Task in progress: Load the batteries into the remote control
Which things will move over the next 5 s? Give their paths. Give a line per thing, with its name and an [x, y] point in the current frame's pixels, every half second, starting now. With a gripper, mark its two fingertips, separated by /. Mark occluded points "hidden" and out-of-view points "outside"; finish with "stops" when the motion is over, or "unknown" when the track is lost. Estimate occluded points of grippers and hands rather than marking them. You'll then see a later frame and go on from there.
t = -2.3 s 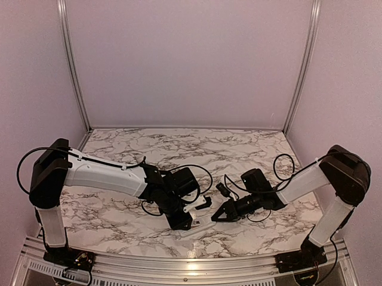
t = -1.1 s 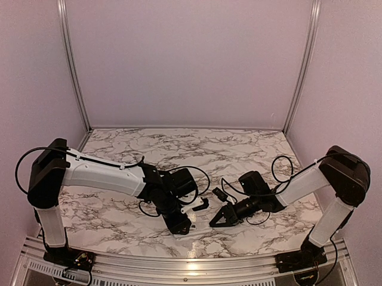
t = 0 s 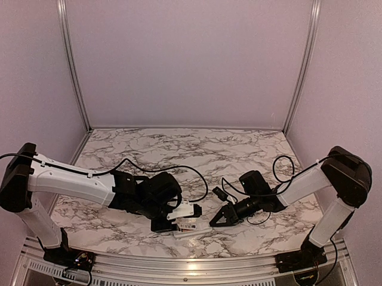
robot's left gripper: [177, 215]/[178, 229] [182, 217]/[181, 230] [185, 218]/[183, 229] [185, 222]/[184, 228] [180, 212]/[179, 226] [182, 203]/[179, 216] [157, 159]/[167, 187] [143, 153]/[161, 173] [134, 150]/[154, 166] [128, 149]/[148, 164] [130, 155]/[151, 167]
robot's right gripper: [210, 224]/[212, 225] [210, 224]/[212, 224] [211, 224]/[213, 224] [211, 224]/[213, 225] [211, 223]/[213, 223] [209, 214]/[212, 214] [202, 213]/[206, 212] [194, 217]/[198, 217] [189, 220]/[192, 221] [186, 221]/[187, 221] [185, 219]/[185, 219]

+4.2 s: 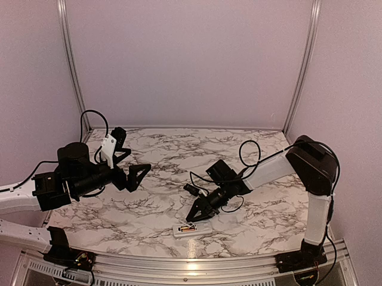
white battery cover: [186, 222] [184, 219] [183, 216] [182, 214] [181, 215] [181, 218] [179, 216] [177, 214] [174, 232] [177, 226] [183, 227]
robot's left gripper: [130, 151]/[150, 166] [128, 151]/[149, 164] [142, 167]/[160, 179] [163, 200]/[170, 212] [170, 205]/[174, 219] [178, 212]/[178, 221] [178, 218]/[178, 219] [173, 212]/[173, 213] [170, 230]/[171, 231] [173, 225]/[174, 225] [180, 223]/[181, 223]
robot's right gripper: [187, 221]/[190, 221] [186, 220]/[186, 220] [185, 218]/[185, 218] [185, 210]/[185, 210] [185, 214]/[185, 214] [185, 217]/[185, 217] [185, 219]/[185, 219] [200, 192]/[203, 191] [206, 212]/[211, 210] [206, 221]/[210, 220] [206, 230]/[209, 229]

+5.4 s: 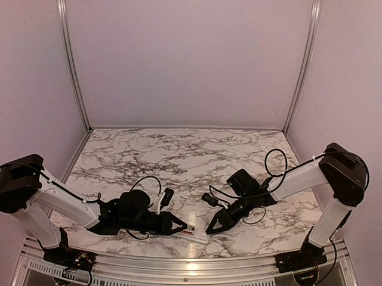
robot's right gripper: [207, 233]/[210, 231] [207, 230]/[210, 227] [211, 199]/[218, 187] [213, 188]/[224, 172] [210, 202]/[219, 182] [211, 207]/[218, 188] [211, 208]/[217, 190] [211, 209]/[217, 190] [211, 210]/[216, 192] [208, 217]/[213, 199] [206, 230]/[210, 211]

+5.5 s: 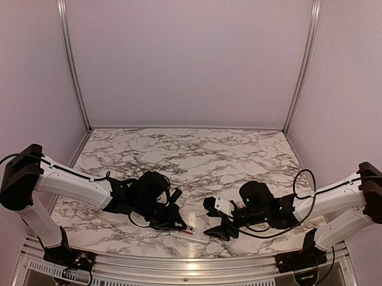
robot's left gripper: [185, 228]/[186, 228] [186, 229]/[186, 228] [187, 229]/[187, 229] [186, 231]/[187, 231] [187, 231]/[187, 231] [187, 232]/[188, 232] [188, 231]/[188, 231] [188, 232]/[188, 232] [187, 233]/[187, 233] [188, 233]/[193, 233] [184, 232]/[192, 231]
robot's right gripper: [204, 233]/[208, 216] [204, 244]/[206, 229] stops

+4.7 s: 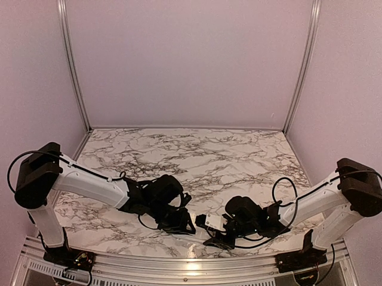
white battery cover: [193, 232] [192, 231] [190, 231] [187, 231] [187, 232] [189, 232] [189, 231] [188, 229] stops
robot's left gripper: [188, 233]/[194, 232] [183, 231]/[191, 231] [180, 231]/[189, 232] [180, 232]/[184, 232] [184, 233]/[184, 233] [189, 232]/[189, 232] [188, 232]/[189, 232] [189, 231]/[190, 230] [183, 226]/[188, 225] [181, 227]/[184, 226] [181, 227]/[183, 227]
robot's right gripper: [204, 244]/[206, 232] [204, 244]/[206, 232] [203, 243]/[205, 231] [202, 244]/[204, 232] [202, 244]/[205, 226] [200, 241]/[202, 224] [193, 237]/[194, 223] [189, 234]/[190, 226] [190, 233]/[190, 227] [189, 236]/[190, 224] [192, 234]/[194, 217]

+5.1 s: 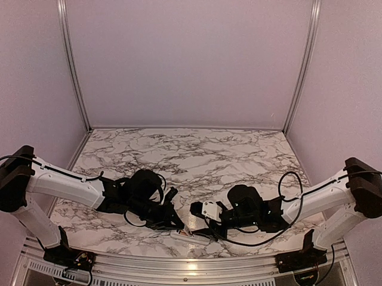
robot's left gripper: [181, 227]/[183, 226] [184, 225]/[185, 224] [185, 227]/[186, 227] [185, 228]/[187, 228] [186, 229]/[187, 229] [186, 229]/[188, 229] [186, 229]/[188, 229] [185, 230]/[188, 229] [177, 226]/[186, 223] [164, 215]/[173, 212] [163, 216]/[172, 213]
robot's right gripper: [193, 232]/[196, 215] [197, 229]/[201, 212] [198, 228]/[202, 212] [198, 228]/[202, 212] [194, 237]/[196, 220] [189, 234]/[191, 219] [187, 234]/[188, 221] [186, 233]/[187, 226] [186, 233]/[187, 226] [185, 234]/[186, 227] [185, 236]/[186, 226]

